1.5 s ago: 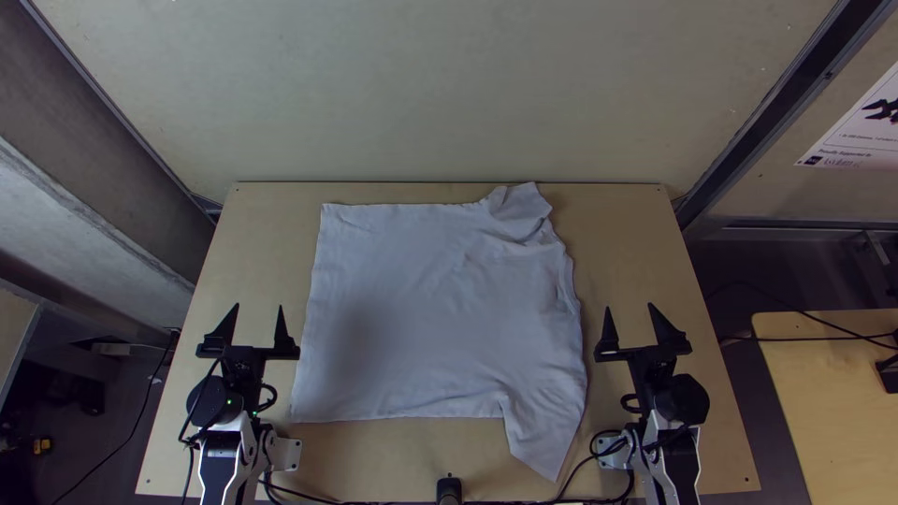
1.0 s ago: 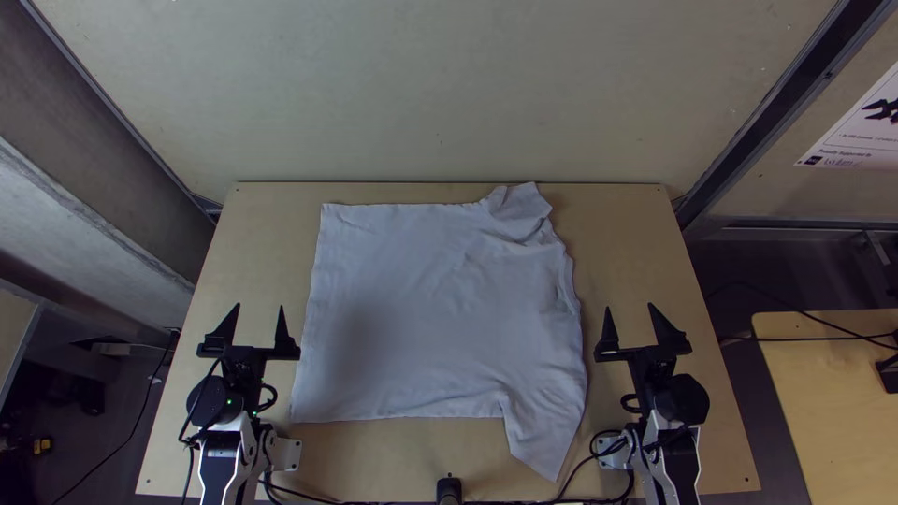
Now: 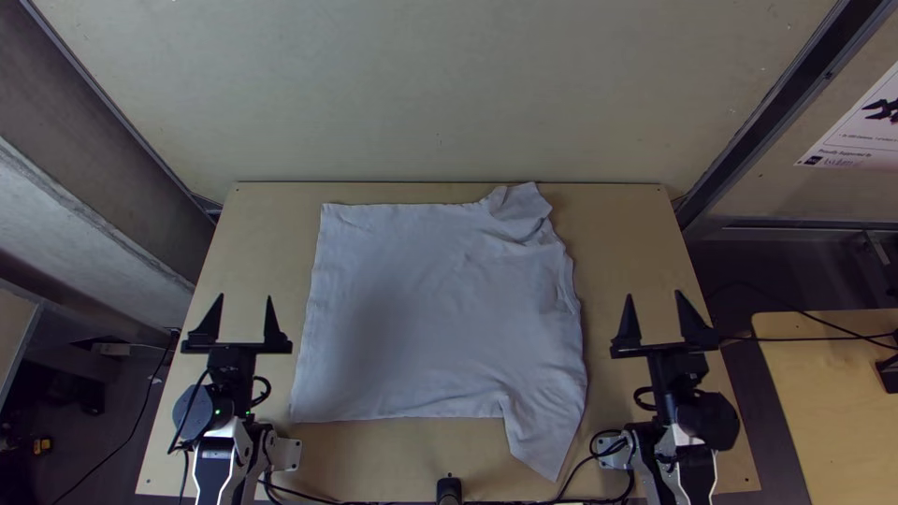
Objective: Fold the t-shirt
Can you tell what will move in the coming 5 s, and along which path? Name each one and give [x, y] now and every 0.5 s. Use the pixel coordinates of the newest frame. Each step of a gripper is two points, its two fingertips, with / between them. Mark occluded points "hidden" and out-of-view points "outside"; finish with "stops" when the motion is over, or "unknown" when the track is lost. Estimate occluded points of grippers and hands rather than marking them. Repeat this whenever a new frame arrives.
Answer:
robot's left gripper: [226, 291]/[277, 294] [192, 223]/[252, 229] [209, 151]/[266, 158] [260, 150]/[305, 153] [289, 183]/[326, 183] [299, 209]/[333, 209] [301, 207]/[334, 207] [306, 206]/[339, 207] stops
robot's right gripper: [626, 293]/[677, 288] [655, 244]/[716, 239] [634, 156]/[691, 150] [591, 122]/[637, 123] [560, 145]/[596, 152] [553, 145]/[588, 153] [553, 147]/[588, 155] [540, 172]/[573, 180] [528, 194]/[558, 201] stops

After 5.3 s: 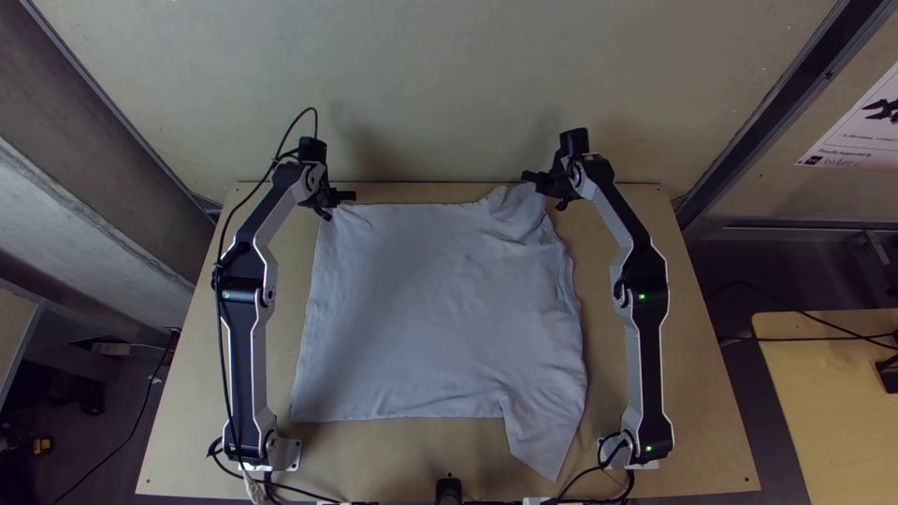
white t-shirt: [445, 318] [445, 318] [445, 317] [445, 316] [446, 324] [446, 332] stops
robot's left gripper: [325, 200]/[325, 200] [321, 190]/[321, 190] [317, 196]/[317, 196] [309, 207]/[309, 207] [303, 225]/[303, 225] [299, 250]/[299, 250] [304, 270]/[304, 270] [284, 270]/[319, 266] [273, 299]/[311, 298] [264, 374]/[302, 385] [267, 397]/[301, 416]
robot's right gripper: [523, 182]/[552, 191] [527, 167]/[557, 176] [536, 161]/[566, 171] [541, 182]/[572, 192] [547, 206]/[579, 216] [554, 234]/[587, 243] [551, 277]/[584, 284] [568, 274]/[601, 284] [590, 277]/[628, 289] [587, 295]/[626, 305] [582, 301]/[621, 310]

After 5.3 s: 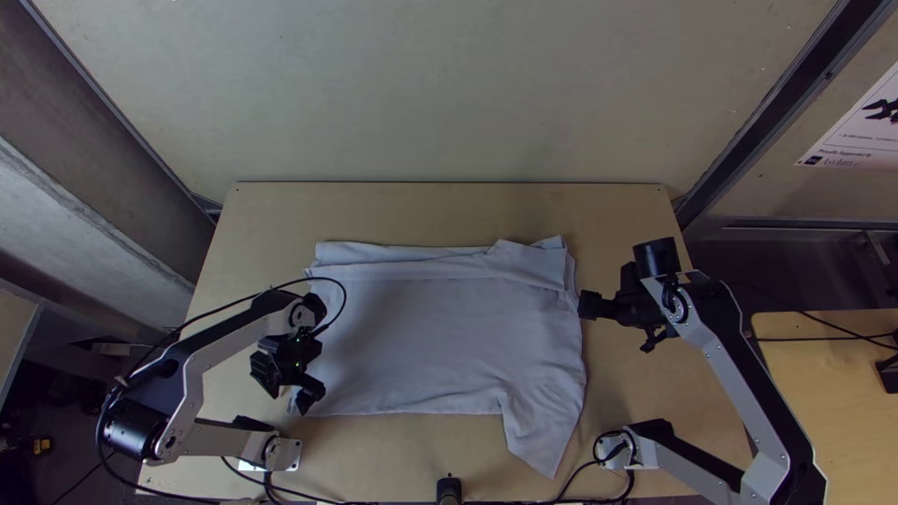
white t-shirt: [446, 337] [446, 337] [446, 337] [446, 337] [446, 336] [449, 329] [453, 312] [451, 296] [448, 288] stops
robot's left gripper: [270, 396]/[303, 415] [276, 395]/[306, 417] [277, 396]/[308, 417] [277, 396]/[308, 415] [276, 395]/[309, 413] [284, 370]/[318, 387] [274, 353]/[310, 364] [279, 309]/[314, 320] [286, 282]/[321, 292] [292, 262]/[325, 271] [298, 259]/[331, 264]
robot's right gripper: [574, 309]/[614, 315] [568, 335]/[607, 339] [552, 389]/[593, 391] [547, 418]/[588, 421] [542, 429]/[582, 427] [552, 396]/[592, 398] [568, 359]/[608, 363] [565, 319]/[604, 325] [557, 287]/[594, 293] [546, 262]/[581, 267] [542, 254]/[576, 259]

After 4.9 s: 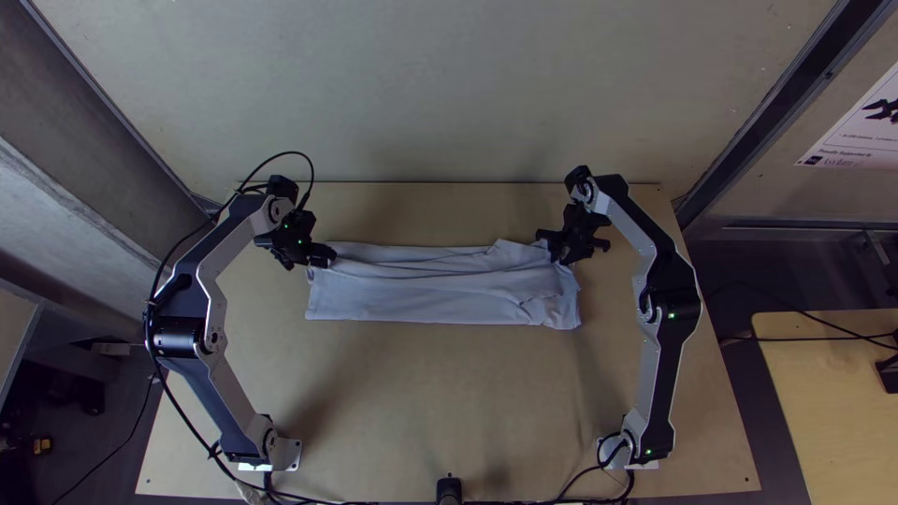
white t-shirt: [445, 283] [445, 283] [445, 283] [445, 283] [450, 283] [456, 283] [414, 282] [361, 281] [337, 281] [357, 281] [373, 282]
robot's left gripper: [297, 262]/[330, 268] [287, 253]/[316, 245] [289, 276]/[311, 263] [300, 281]/[322, 271] [341, 277]/[365, 271] [355, 274]/[386, 273] [282, 271]/[317, 269] [199, 251]/[241, 261] [246, 232]/[283, 257] [312, 233]/[344, 260] [380, 254]/[412, 274]
robot's right gripper: [541, 259]/[575, 264] [564, 221]/[600, 228] [592, 184]/[631, 193] [609, 176]/[649, 185] [612, 176]/[653, 185] [622, 183]/[663, 192] [622, 189]/[663, 198] [618, 194]/[659, 203] [627, 205]/[668, 214] [629, 215]/[671, 224] [626, 230]/[667, 239]

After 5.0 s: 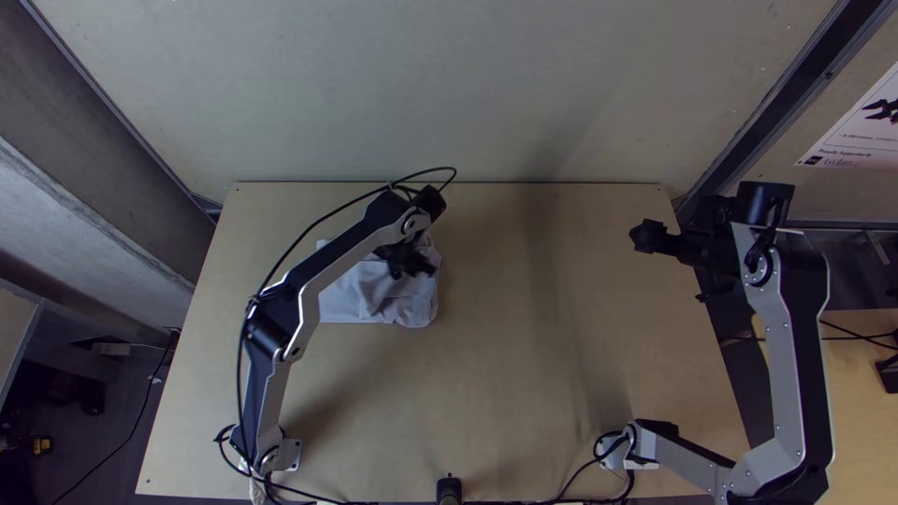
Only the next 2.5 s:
robot's left gripper: [380, 254]/[412, 274] [424, 254]/[457, 254] [336, 193]/[376, 200] [188, 184]/[245, 190] [170, 247]/[231, 248] [210, 291]/[263, 292]
robot's right gripper: [626, 230]/[667, 239] [610, 237]/[651, 243] [648, 176]/[696, 181] [701, 155]/[765, 156] [707, 253]/[781, 252] [654, 287]/[715, 285]

